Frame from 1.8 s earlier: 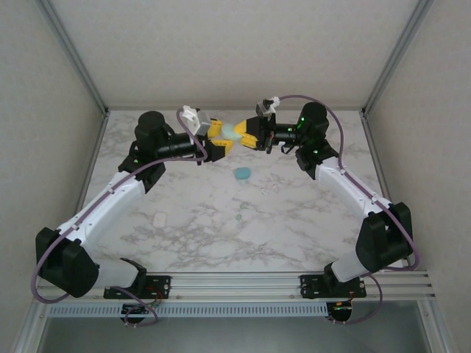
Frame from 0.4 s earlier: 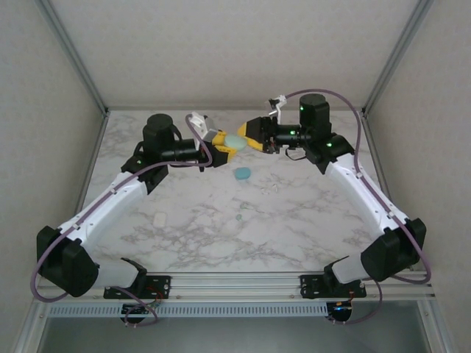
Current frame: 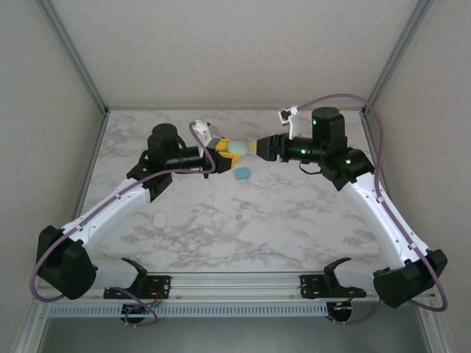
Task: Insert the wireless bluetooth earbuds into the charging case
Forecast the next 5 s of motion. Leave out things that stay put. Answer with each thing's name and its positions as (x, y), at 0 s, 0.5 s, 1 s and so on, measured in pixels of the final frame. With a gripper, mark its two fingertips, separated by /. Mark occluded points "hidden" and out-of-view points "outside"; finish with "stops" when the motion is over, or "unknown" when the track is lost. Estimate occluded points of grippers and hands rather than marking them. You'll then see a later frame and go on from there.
mint green charging case: (237, 148) (239, 147) (239, 147) (238, 146) (236, 145) (231, 144) (223, 144) (215, 143) (211, 144) stops
mint green earbud: (243, 207) (243, 207) (243, 207) (243, 207) (243, 207) (243, 207) (243, 207) (243, 207) hidden (251, 208) (254, 218)
robot's left gripper: (236, 147)/(239, 155) (238, 146)/(242, 154) (238, 146)/(241, 154) (242, 153)/(244, 161) (236, 148)/(241, 156) (221, 145)/(226, 153) (210, 145)/(216, 153) (209, 146)/(215, 154) stops
robot's right gripper: (251, 147)/(259, 145) (247, 157)/(256, 151) (246, 156)/(256, 152) (246, 143)/(257, 141) (257, 137)/(268, 136) (256, 184)/(265, 185) (240, 196)/(245, 196) (234, 204)/(243, 200) (235, 210)/(242, 204) (238, 209)/(243, 205) (248, 218)/(253, 218)

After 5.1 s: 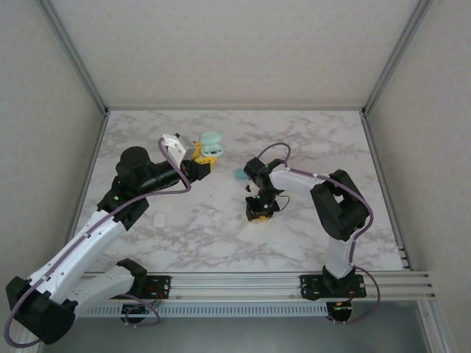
mint green earbud: (255, 221) (258, 223) (255, 222) (256, 223) (250, 222) (246, 218) (247, 218) (247, 218) (246, 216) (245, 201) (244, 187)
robot's right gripper: (250, 222)/(256, 222) (256, 218)/(265, 218) (252, 216)/(261, 215) (249, 224)/(259, 225) (244, 222)/(252, 223) (239, 218)/(248, 219) (241, 218)/(248, 218) (241, 218)/(247, 217) (241, 219)/(247, 218) (241, 221)/(247, 220) (241, 206)/(244, 207)

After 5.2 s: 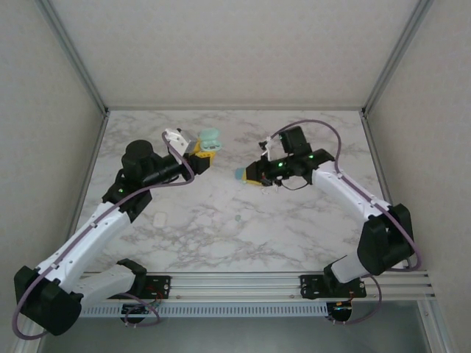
mint green charging case: (210, 140) (215, 144) (220, 147) (222, 148) (223, 148) (223, 147) (222, 146) (212, 141) (198, 138) stops
mint green earbud: (244, 182) (240, 169) (235, 157) (231, 151) (229, 153) (229, 152) (227, 151) (217, 147) (203, 143) stops
robot's left gripper: (206, 144)/(212, 151) (212, 147)/(217, 154) (217, 149)/(223, 157) (220, 151)/(225, 159) (220, 150)/(225, 158) (220, 150)/(225, 158) (220, 149)/(225, 157) (210, 144)/(216, 152) (193, 141)/(201, 149) stops
robot's right gripper: (242, 180)/(244, 182) (240, 160)/(240, 162) (234, 152)/(235, 153) (229, 147)/(230, 148) (228, 148)/(229, 149) (227, 147)/(230, 149) (228, 145)/(233, 148) (251, 155)/(258, 157) (240, 214)/(250, 215) (233, 217)/(242, 216) (233, 218)/(241, 217)

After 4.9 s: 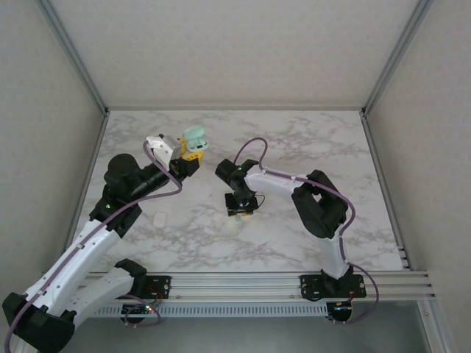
mint green charging case: (196, 139) (196, 139) (197, 139) (202, 141) (214, 146) (223, 150) (223, 150) (223, 150) (223, 150) (224, 149) (226, 147)
mint green earbud: (202, 144) (202, 144) (203, 144) (208, 146) (219, 151) (227, 155) (227, 156) hidden hidden (228, 154) (230, 153)
mint green earbud: (238, 218) (238, 218) (239, 218) hidden hidden (221, 152) stops
robot's left gripper: (192, 142)/(199, 149) (192, 142)/(200, 149) (193, 142)/(200, 149) (198, 144)/(205, 151) (213, 150)/(219, 157) (220, 152)/(226, 160) stops
robot's right gripper: (232, 217)/(241, 216) (234, 219)/(240, 219) (235, 219)/(239, 219) (237, 189)/(240, 189) (232, 153)/(234, 154) (220, 149)/(222, 150) (218, 149)/(220, 150) (217, 150)/(220, 151) (217, 149)/(222, 151) (217, 146)/(223, 148) (242, 132)/(250, 134)

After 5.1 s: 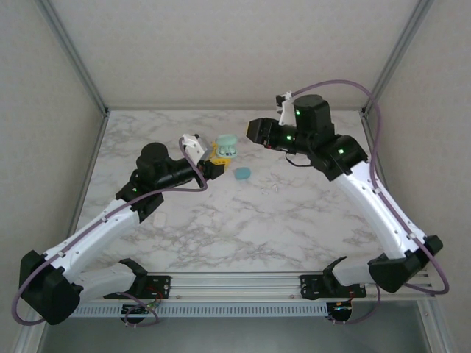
mint green charging case: (227, 146) (229, 150) (231, 154) (232, 154) (231, 151) (233, 154) (230, 162) (220, 174) (216, 182) (221, 184) (222, 183)
robot's left gripper: (223, 149)/(228, 157) (227, 154)/(232, 163) (228, 152)/(233, 160) (228, 150)/(234, 158) (229, 147)/(234, 155) (223, 144)/(234, 159) (185, 140)/(208, 153) (161, 155)/(186, 158) (152, 181)/(177, 177) (147, 203)/(172, 199) (151, 217)/(173, 214)
robot's right gripper: (245, 130)/(254, 133) (230, 130)/(239, 134) (232, 146)/(241, 150) (227, 148)/(232, 156) (230, 148)/(231, 153) (232, 151)/(235, 155) (227, 158)/(231, 162) (208, 177)/(213, 180) (211, 178)/(218, 181) (219, 180)/(230, 183) (219, 166)/(233, 169)

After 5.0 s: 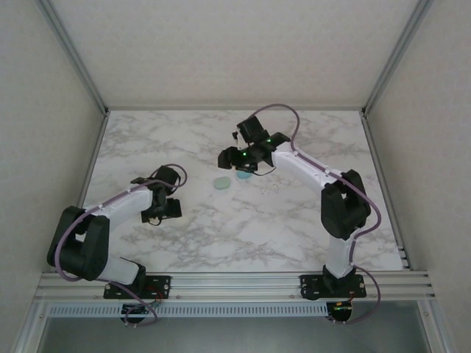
white charging case: (160, 219) (160, 219) hidden (227, 174) (232, 176) (238, 179) hidden hidden (241, 148) stops
robot's left gripper: (151, 217)/(173, 214) (155, 220)/(171, 218) (166, 218)/(177, 218) (212, 185)/(221, 191) (233, 173)/(238, 184) (235, 172)/(239, 183) (235, 170)/(240, 184) (217, 150)/(228, 166) (231, 148)/(234, 161) (240, 148)/(241, 154) (242, 149)/(243, 154)
robot's right gripper: (219, 166)/(232, 169) (225, 168)/(238, 170) (231, 171)/(245, 174) (257, 172)/(267, 179) (251, 169)/(257, 175) (237, 173)/(242, 178) (236, 178)/(238, 180) (247, 164)/(248, 164) (246, 158)/(246, 155) stops

